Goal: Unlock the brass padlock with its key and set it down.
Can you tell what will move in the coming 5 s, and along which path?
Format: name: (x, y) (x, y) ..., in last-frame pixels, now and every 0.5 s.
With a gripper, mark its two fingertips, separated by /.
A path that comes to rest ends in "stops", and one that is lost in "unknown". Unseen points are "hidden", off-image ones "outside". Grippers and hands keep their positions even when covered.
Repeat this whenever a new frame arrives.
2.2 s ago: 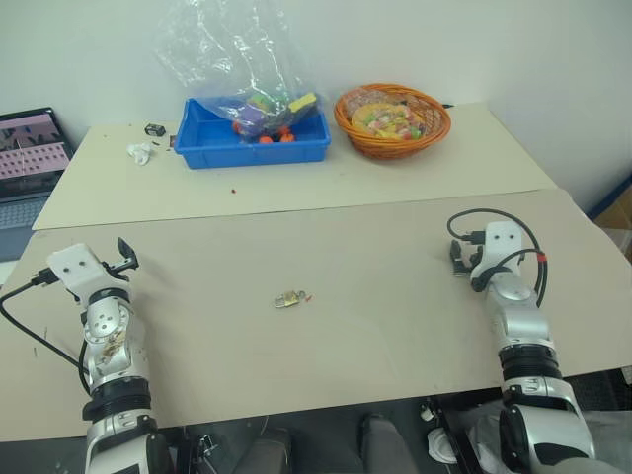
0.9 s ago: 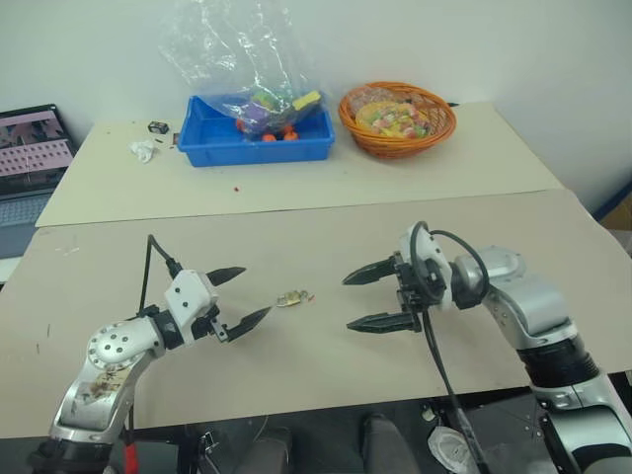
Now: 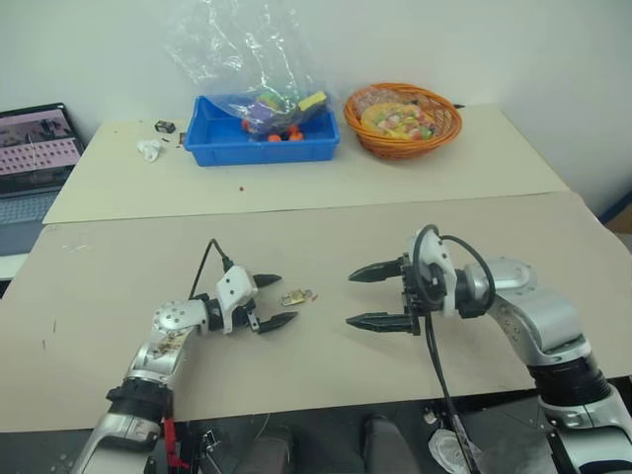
brass padlock: (294, 298) (295, 294) (295, 288) (295, 285) (296, 285) (301, 285) (300, 287) (300, 289) (300, 290) (299, 289) (290, 278)
small silver key: (308, 293) (306, 287) (304, 279) (304, 276) (305, 277) (311, 278) (310, 280) (310, 282) (309, 283) (309, 282) (300, 272)
left gripper: (282, 277)/(299, 313) (287, 282)/(299, 306) (292, 287)/(297, 299) (292, 287)/(297, 298) (287, 278)/(300, 302) (288, 272)/(303, 293) (291, 273)/(306, 294) (293, 275)/(308, 296) (295, 276)/(312, 296) (299, 278)/(313, 292) (295, 271)/(300, 280)
right gripper: (348, 278)/(345, 320) (349, 277)/(345, 318) (350, 277)/(345, 317) (350, 277)/(344, 315) (350, 276)/(344, 315) (350, 276)/(344, 316) (349, 276)/(343, 315) (349, 275)/(342, 314) (349, 276)/(342, 315) (349, 276)/(342, 316) (350, 270)/(341, 307)

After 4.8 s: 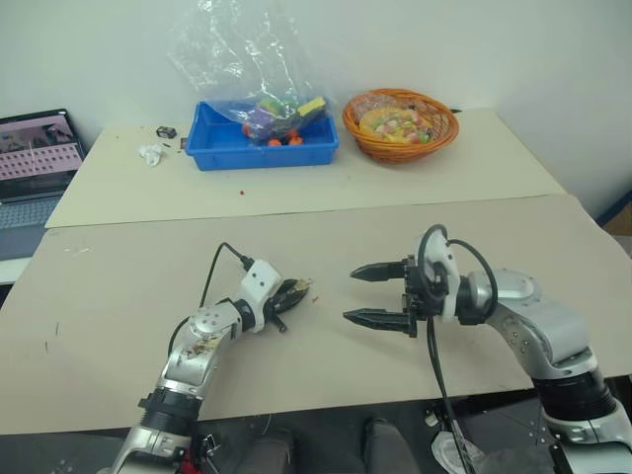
brass padlock: (298, 287) (278, 265) (287, 266) (293, 265) (295, 266) (296, 268) (297, 269) (296, 269) (296, 269) (298, 270) (297, 278)
small silver key: (308, 281) (287, 259) (303, 258) (309, 258) (310, 260) (311, 260) (312, 261) (312, 261) (312, 262) (314, 264) (313, 274)
left gripper: (302, 281)/(309, 288) (283, 255)/(287, 269) (294, 255)/(295, 271) (300, 253)/(301, 270) (302, 256)/(303, 273) (302, 257)/(303, 275) (303, 258)/(304, 276) (303, 258)/(304, 276) (303, 258)/(304, 276) (304, 259)/(305, 276) (303, 267)/(304, 284)
right gripper: (350, 275)/(342, 314) (352, 264)/(340, 297) (332, 247)/(325, 276) (318, 248)/(312, 275) (307, 250)/(302, 271) (302, 250)/(299, 262) (302, 252)/(299, 259) (310, 250)/(305, 260) (310, 257)/(306, 266) (311, 260)/(308, 262) (310, 268)/(308, 270)

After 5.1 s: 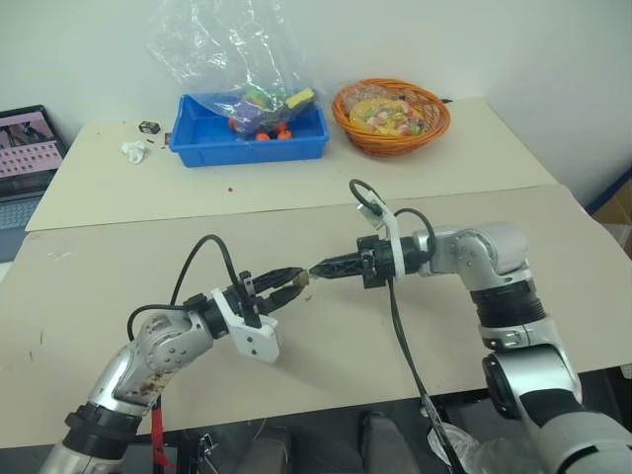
brass padlock: (297, 279) (295, 281) (296, 276) (296, 273) (296, 272) (293, 270) stops
small silver key: (313, 276) (311, 277) (311, 270) (312, 267) (312, 266) (309, 264) (307, 262) (309, 263) hidden hidden hidden
left gripper: (303, 269)/(304, 285) (302, 271)/(303, 287) (302, 264)/(303, 282) (302, 262)/(303, 279) (302, 261)/(302, 279) (299, 259)/(300, 278) stops
right gripper: (310, 270)/(308, 272) (309, 274)/(306, 273) (318, 269)/(316, 268) (317, 270)/(313, 273) (306, 276)/(300, 282) (303, 275)/(297, 278) (303, 275)/(297, 277) (304, 275)/(297, 281) (298, 271)/(292, 275) (295, 271)/(289, 274) (293, 269)/(287, 271)

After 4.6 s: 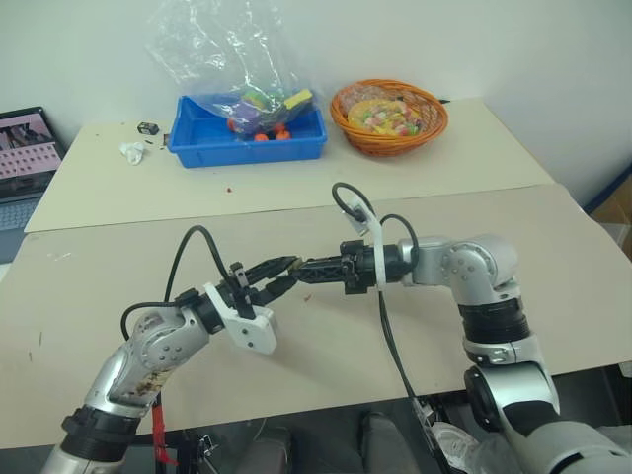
brass padlock: (291, 268) (290, 267) (290, 266) (288, 265) (287, 260) (302, 256) (317, 259) (313, 268) (312, 268) (318, 256) (321, 262)
left gripper: (297, 257)/(297, 276) (296, 256)/(296, 276) (295, 255)/(295, 275) (294, 254)/(295, 274) (297, 253)/(301, 278) (295, 258)/(303, 281) (294, 270)/(300, 282) (301, 277)/(302, 281) (300, 277)/(301, 280) (296, 281)/(297, 285) (295, 285)/(296, 289)
right gripper: (293, 271)/(288, 273) (292, 269)/(287, 271) (291, 268)/(286, 270) (290, 267)/(285, 269) (290, 264)/(285, 266) (307, 261)/(302, 264) (322, 264)/(318, 268) (319, 273)/(315, 278) (318, 274)/(314, 280) (324, 263)/(320, 267) (328, 269)/(323, 273)

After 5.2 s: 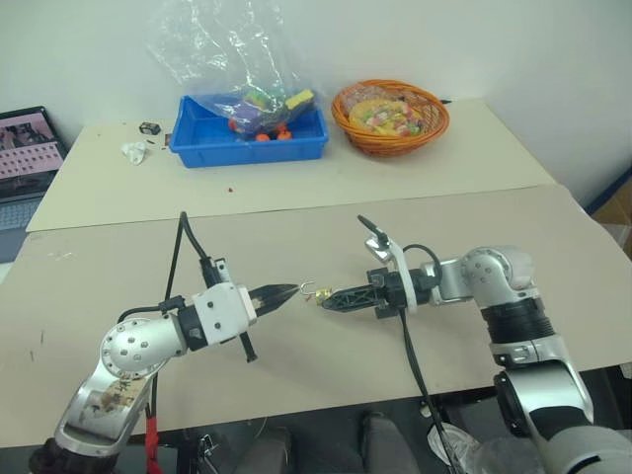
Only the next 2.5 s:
brass padlock: (319, 294) (322, 307) (323, 305) stops
left gripper: (299, 285)/(300, 288) (299, 289)/(300, 292) (301, 288)/(301, 291) (301, 288)/(302, 291) (288, 293)/(289, 296) (278, 297)/(278, 300)
right gripper: (325, 300)/(321, 304) (328, 312)/(324, 316) (328, 309)/(323, 311) (355, 289)/(352, 291) (383, 289)/(375, 300) (394, 286)/(381, 302)

